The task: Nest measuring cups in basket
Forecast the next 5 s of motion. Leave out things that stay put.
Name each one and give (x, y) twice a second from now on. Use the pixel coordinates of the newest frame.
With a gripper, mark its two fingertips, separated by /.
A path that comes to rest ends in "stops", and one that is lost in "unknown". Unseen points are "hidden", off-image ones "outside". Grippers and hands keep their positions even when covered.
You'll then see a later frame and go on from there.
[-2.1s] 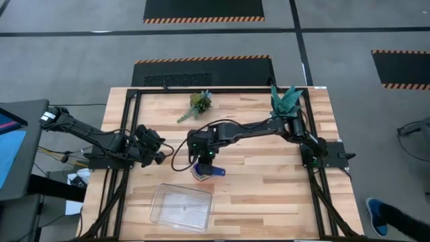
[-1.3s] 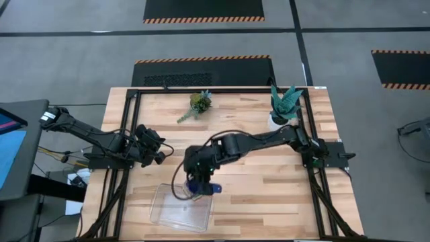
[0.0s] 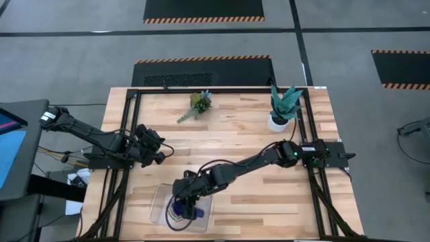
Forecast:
robot's left gripper: (165, 139)/(165, 139) (165, 140)/(165, 140) (165, 142)/(165, 142) (165, 142)/(165, 142) (165, 142)/(165, 142) (165, 142)/(165, 142) (165, 142)/(165, 142) (165, 142)/(165, 142) (180, 152)/(180, 152) (189, 176)/(189, 176) (193, 207)/(193, 207)
robot's right gripper: (177, 203)/(178, 200) (179, 205)/(180, 201) (179, 206)/(180, 201) (180, 207)/(181, 200) (180, 207)/(181, 199) (179, 205)/(181, 197) (177, 198)/(177, 191) (205, 172)/(206, 164) (239, 142)/(240, 136) (253, 139)/(257, 134) (251, 144)/(254, 138)

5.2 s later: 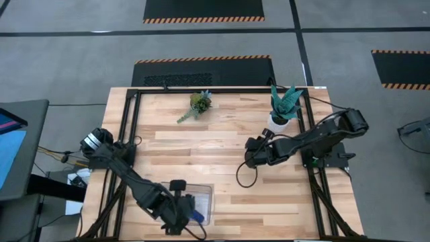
robot's left gripper: (187, 209)/(187, 209) (184, 208)/(184, 208) (181, 206)/(181, 206) (177, 198)/(177, 198) (158, 179)/(158, 179) (158, 169)/(158, 169) (162, 167)/(162, 167) (164, 155)/(164, 155) stops
robot's right gripper: (249, 146)/(253, 140) (247, 148)/(250, 142) (245, 148)/(249, 142) (245, 148)/(248, 142) (247, 146)/(249, 140) (238, 154)/(238, 147) (250, 153)/(249, 147) (253, 142)/(253, 136) (255, 135)/(255, 129) (257, 132)/(257, 127) (259, 135)/(260, 129)

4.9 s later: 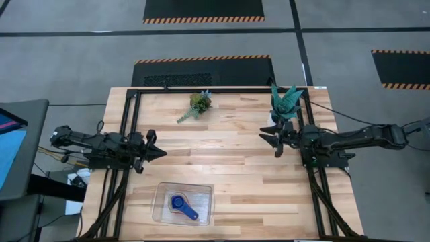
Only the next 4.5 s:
robot's right gripper: (259, 134)/(259, 129) (266, 131)/(267, 125) (271, 127)/(273, 122) (270, 127)/(272, 122) (268, 136)/(269, 130) stops

